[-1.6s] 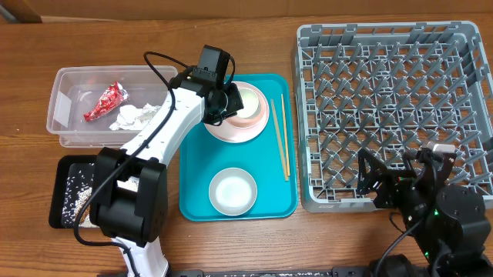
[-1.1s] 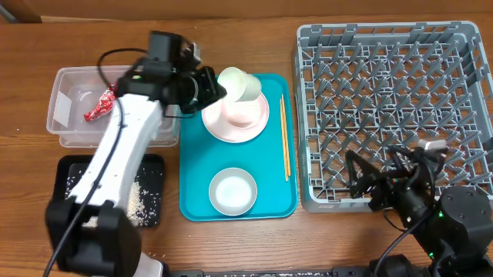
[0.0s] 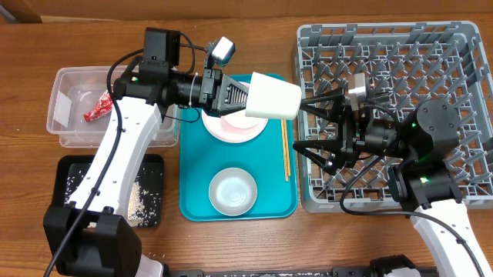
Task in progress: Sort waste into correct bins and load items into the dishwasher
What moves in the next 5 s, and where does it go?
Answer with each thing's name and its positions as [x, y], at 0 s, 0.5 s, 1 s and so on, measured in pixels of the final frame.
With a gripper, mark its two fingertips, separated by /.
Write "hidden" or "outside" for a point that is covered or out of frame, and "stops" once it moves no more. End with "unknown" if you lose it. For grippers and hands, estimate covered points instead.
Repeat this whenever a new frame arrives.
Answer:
white cup: [273, 97] [279, 98] [284, 99] [287, 101] [298, 110] [303, 114] [304, 115] [302, 114] [301, 106] [325, 100] [340, 103]
robot's left gripper: [262, 100]/[262, 100] [269, 104]/[269, 104] [270, 106]/[270, 106] [273, 108]/[273, 108] [287, 119]/[287, 119] [289, 121]/[289, 121] [289, 121]/[289, 121] [289, 120]/[290, 119] [257, 96]/[259, 94] [244, 97]/[247, 95] [216, 105]/[226, 101]
robot's right gripper: [294, 144]/[298, 104] [293, 127]/[302, 91] [309, 120]/[317, 82] [330, 137]/[329, 97] [319, 145]/[315, 104] [304, 139]/[303, 96] [304, 132]/[303, 101] [303, 130]/[303, 102] [301, 121]/[303, 98] [319, 99]/[336, 99] [349, 97]/[373, 99]

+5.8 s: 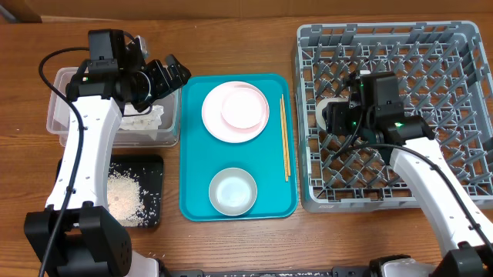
robot's right gripper: [325, 113]/[348, 112] [324, 117]/[347, 117] [323, 118]/[348, 117] [322, 118]/[349, 117] [299, 98]/[320, 94] [266, 121]/[277, 116] [270, 119]/[278, 117] [271, 133]/[279, 131] [248, 154]/[256, 152] [210, 204]/[222, 196] [215, 205]/[227, 196]

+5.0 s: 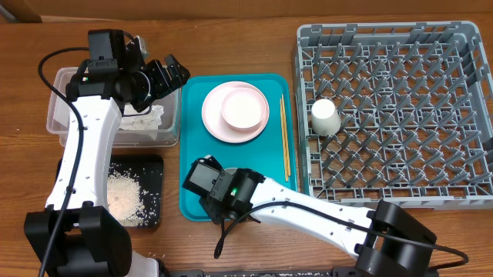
light grey bowl: [233, 191] [233, 191] [233, 191] [235, 189] [240, 184] [244, 182] [245, 181] [243, 182] [242, 181] [248, 144] [265, 73]
robot's right gripper: [215, 205]/[227, 196] [213, 210]/[225, 200] [215, 210]/[226, 202] [216, 213]/[224, 206] [223, 200]/[231, 193] [225, 198]/[234, 191] [223, 202]/[229, 197] [225, 202]/[229, 199] [227, 199]/[227, 198] [225, 170]/[225, 170] [270, 56]/[270, 56]

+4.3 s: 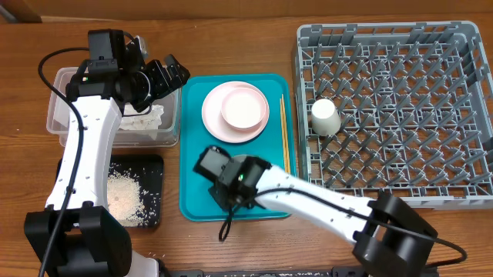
light grey bowl: [243, 178] [254, 93] [291, 62] [334, 45] [337, 49] [353, 51] [354, 73] stops
robot's right gripper: [229, 190]/[229, 190] [237, 106]/[237, 106] [335, 24]/[335, 24] [343, 41]/[343, 41] [345, 45]/[345, 45] [367, 50]/[368, 52] [392, 60]/[397, 66] [349, 62]/[351, 62] [376, 73]/[378, 73] [322, 67]/[342, 68] [313, 68]/[326, 70]

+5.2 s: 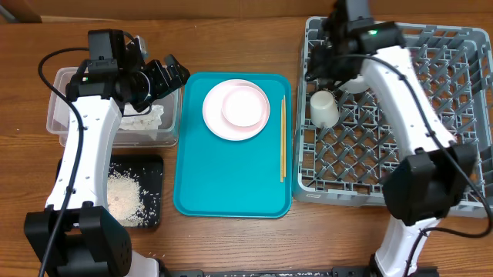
robot's right gripper: [307, 71]/[323, 73] [298, 82]/[314, 81] [303, 88]/[309, 88] [302, 93]/[306, 93] [301, 94]/[304, 94] [300, 97]/[303, 97] [300, 97]/[303, 97] [296, 98]/[303, 99] [288, 86]/[303, 87] [299, 101]/[313, 101] [308, 112]/[313, 112]

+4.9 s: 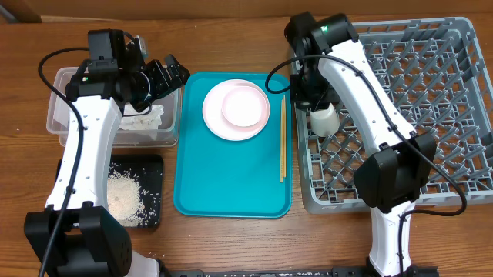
robot's right gripper: [307, 110]/[314, 110] [294, 116]/[298, 116] [254, 130]/[257, 130] [254, 139]/[255, 139] [270, 131]/[276, 132] [278, 135]/[290, 136] [274, 138]/[285, 139] [277, 139]/[287, 139] [273, 134]/[283, 134] [261, 128]/[271, 128] [268, 136]/[278, 135]

